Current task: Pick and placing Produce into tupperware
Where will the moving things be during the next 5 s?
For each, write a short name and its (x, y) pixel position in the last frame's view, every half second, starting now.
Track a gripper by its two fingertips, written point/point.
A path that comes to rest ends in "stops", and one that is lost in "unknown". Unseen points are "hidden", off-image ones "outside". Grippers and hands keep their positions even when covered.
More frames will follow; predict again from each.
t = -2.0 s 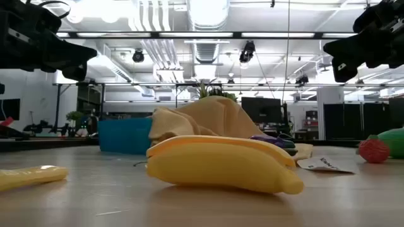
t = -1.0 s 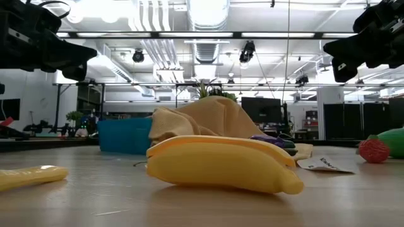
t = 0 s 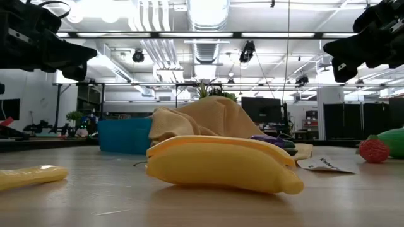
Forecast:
robot's left gripper: (89, 55)/(89, 55) (89, 55)/(89, 55) (89, 55)/(89, 55) (89, 55)/(89, 55) (89, 55)/(89, 55) (90, 25)/(90, 25) (104, 2)/outside (115, 2)/outside stops
robot's right gripper: (324, 49)/(324, 49) (324, 49)/(324, 49) (324, 49)/(324, 49) (324, 49)/(324, 49) (324, 49)/(324, 49) (325, 19)/(325, 19) outside outside/(270, 0) (244, 36)/(239, 46) (227, 88)/(225, 94) (224, 105)/(222, 110)

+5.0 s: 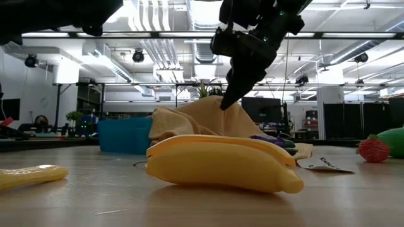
robot's right gripper: (224, 105)/(222, 110) (226, 106)/(224, 110) (222, 111)/(221, 115) (222, 139)/(221, 140) (219, 145)/(219, 146) (217, 147)/(216, 147) (219, 148)/(219, 148) (220, 148)/(219, 149) (220, 149)/(219, 149) (220, 149)/(219, 149) (206, 133)/(206, 133)

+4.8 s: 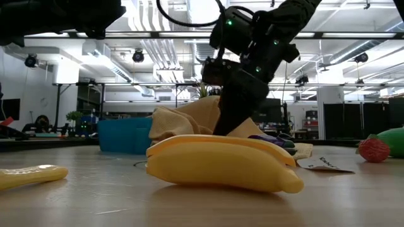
small pink toy produce: hidden hidden (167, 76) (149, 67) (129, 83) (116, 98) (115, 104) (115, 105) (115, 108) hidden hidden
robot's left gripper: (120, 6)/(116, 0) (120, 6)/(116, 0) (121, 6)/(116, 0) outside outside outside stops
robot's right gripper: (212, 141)/(212, 142) (190, 109)/(190, 110) (167, 71)/(168, 72) (149, 64)/(149, 64) (126, 77)/(127, 77) (113, 99)/(114, 99) (114, 102)/(115, 102) stops

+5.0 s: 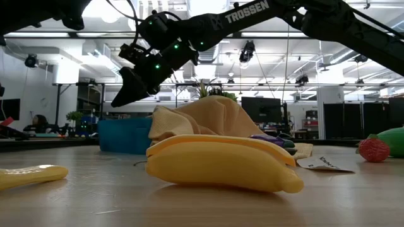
robot's right gripper: (113, 104)/(117, 104) (121, 95)/(123, 96) (147, 43)/(147, 48) (207, 10)/(206, 15) outside outside/(239, 19) (258, 43)/(244, 58) (278, 88)/(260, 95) (271, 80)/(256, 90) (279, 86)/(256, 95) (274, 107)/(250, 110)

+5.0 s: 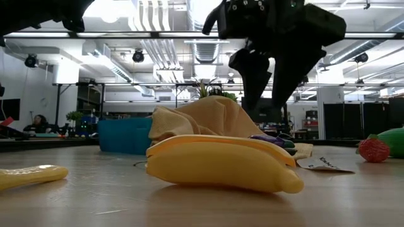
purple toy eggplant: (271, 146) (271, 146) (271, 146) (271, 146) (271, 146) (271, 146) (269, 145) (264, 141) (239, 121) (185, 81) (159, 61)
robot's right gripper: (274, 107)/(250, 110) (275, 136)/(253, 132) (268, 145)/(248, 140) (271, 153)/(251, 147) (270, 154)/(254, 149) (274, 160)/(262, 155) (269, 157)/(261, 154) (268, 154)/(260, 151) (240, 129)/(235, 127) (178, 86)/(179, 87) (153, 64)/(157, 67)

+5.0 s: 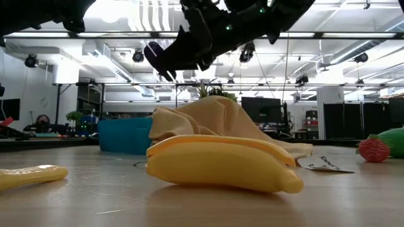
purple toy eggplant: (159, 61) (157, 48) (149, 44) (123, 71) (115, 94) (118, 107) (118, 109) (117, 110) hidden hidden hidden
robot's right gripper: (153, 64)/(157, 67) (151, 50)/(155, 54) (148, 40)/(152, 43) (114, 73)/(119, 74) (113, 102)/(118, 103) (114, 111)/(118, 112) (113, 110)/(119, 112) (112, 110)/(118, 112) (110, 109)/(118, 112) (110, 96)/(117, 99) (139, 57)/(143, 62)

